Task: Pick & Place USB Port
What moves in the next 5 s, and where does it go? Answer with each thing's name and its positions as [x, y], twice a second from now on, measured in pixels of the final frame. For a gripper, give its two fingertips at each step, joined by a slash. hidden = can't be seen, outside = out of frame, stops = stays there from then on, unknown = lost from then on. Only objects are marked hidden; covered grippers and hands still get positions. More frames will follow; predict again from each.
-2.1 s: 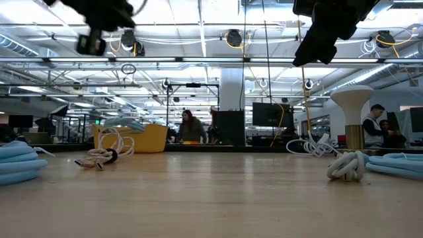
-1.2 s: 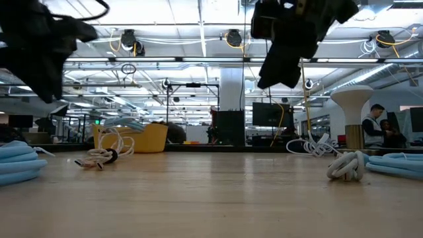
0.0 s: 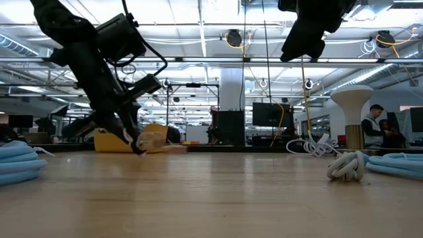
pinkish-white cable with black strap: [151, 141] [193, 69] [217, 18] [215, 4] [219, 4] [221, 3] [219, 1] [225, 2] [228, 1] hidden hidden
robot's left gripper: [140, 148]/[141, 147] [192, 72]/[193, 71] [207, 32]/[207, 31] [211, 16]/[212, 15] [214, 13]/[215, 12] outside [218, 3]/[218, 2] [228, 4]/[228, 3] [230, 6]/[231, 5] [224, 23]/outside [173, 35]/[188, 6]
robot's right gripper: [284, 49]/[283, 58] [262, 28]/[262, 40] [248, 7]/[248, 22] outside/[230, 13] outside/[222, 8] outside/[220, 18] outside/[219, 17] outside/[220, 8] outside outside outside

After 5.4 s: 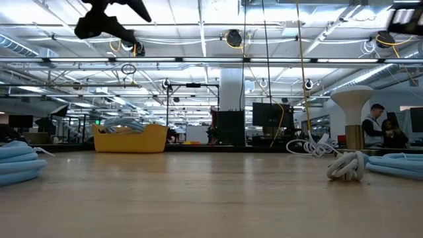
robot's left gripper: [139, 42]/[152, 21] [126, 41]/[139, 16] [125, 40]/[138, 16] [125, 40]/[139, 16] [126, 39]/[139, 15] [133, 35]/[146, 10] [133, 27]/outside [130, 27]/outside stops
robot's right gripper: outside outside outside outside outside outside outside/[286, 1] outside outside outside outside

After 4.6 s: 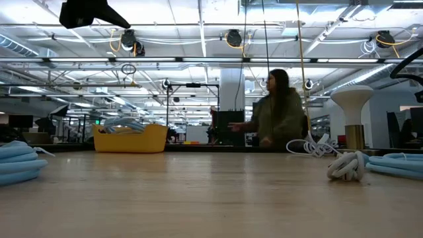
robot's left gripper: [130, 26]/outside [130, 26]/outside [126, 30]/[138, 3] [122, 33]/[134, 6] [114, 37]/[127, 12] [114, 37]/[127, 11] [116, 37]/[129, 12] [114, 35]/[126, 8] [107, 30]/[118, 1] stops
robot's right gripper: outside outside outside outside outside outside outside [418, 106]/[421, 104] outside outside outside

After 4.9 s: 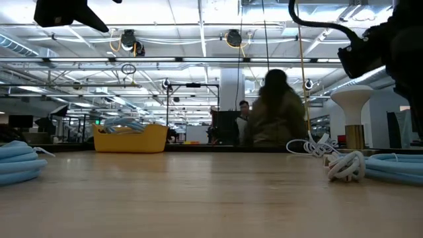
light blue coiled cable: [396, 168] [395, 168] [376, 149] [288, 78] [234, 78] [179, 78] [170, 81] [174, 69] [183, 62] [184, 59] [179, 59]
white bundled USB cable: [346, 166] [346, 166] [343, 166] [329, 166] stops
robot's left gripper: [107, 30]/[119, 2] [107, 30]/[119, 2] [108, 30]/[120, 2] [106, 34]/[118, 6] outside [3, 54]/[30, 27] [72, 76]/[99, 63] [116, 66]/[133, 53] [149, 79]/[154, 59] [156, 61]/[159, 41] [189, 53]/[192, 43]
robot's right gripper: outside outside outside [292, 69]/[293, 70] [236, 76]/[238, 77] [191, 85]/[193, 86] [187, 87]/[188, 88] [194, 74]/[196, 74] [202, 67]/[204, 68] [201, 66]/[203, 66] [200, 65]/[201, 65]

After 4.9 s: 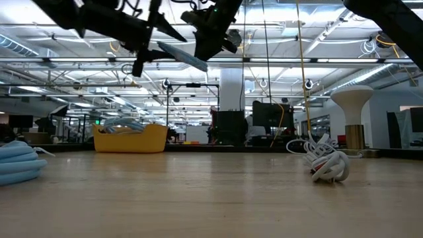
light blue coiled cable: [183, 56] [165, 71] [147, 86] [129, 100] [131, 104] [132, 108] [134, 112] [135, 116] [135, 119] stops
robot's left gripper: [182, 56]/[187, 39] [177, 52]/[177, 51] [143, 87]/[144, 86] [138, 98]/[139, 97] [133, 105]/[138, 95] [140, 107]/[141, 105] [143, 105]/[144, 103] [147, 117]/[152, 103] [152, 113]/[158, 96] [156, 106]/[156, 106] [146, 123]/[146, 123]
robot's right gripper: [199, 64]/[201, 65] [201, 54]/[205, 56] outside/[207, 2] outside outside outside outside outside outside stops

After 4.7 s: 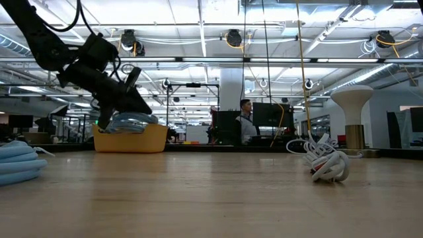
light blue coiled cable: [135, 120] [132, 122] [129, 124] stops
white bundled USB cable: [329, 166] [329, 166] [329, 166] [329, 166] [329, 166] [329, 166] [329, 166] [325, 165] [307, 163] [299, 164] [304, 165]
robot's left gripper: [153, 113]/[153, 112] [148, 117]/[148, 117] [148, 114]/[148, 114] outside [9, 51]/[9, 51] outside [25, 74]/[25, 74] [28, 70]/[28, 70] stops
robot's right gripper: outside outside outside outside [236, 33]/[232, 39] [281, 97]/[295, 104] [299, 65]/[331, 84] [311, 144]/[342, 150] [285, 151]/[300, 153] [283, 150]/[283, 150] [288, 150]/[288, 150]

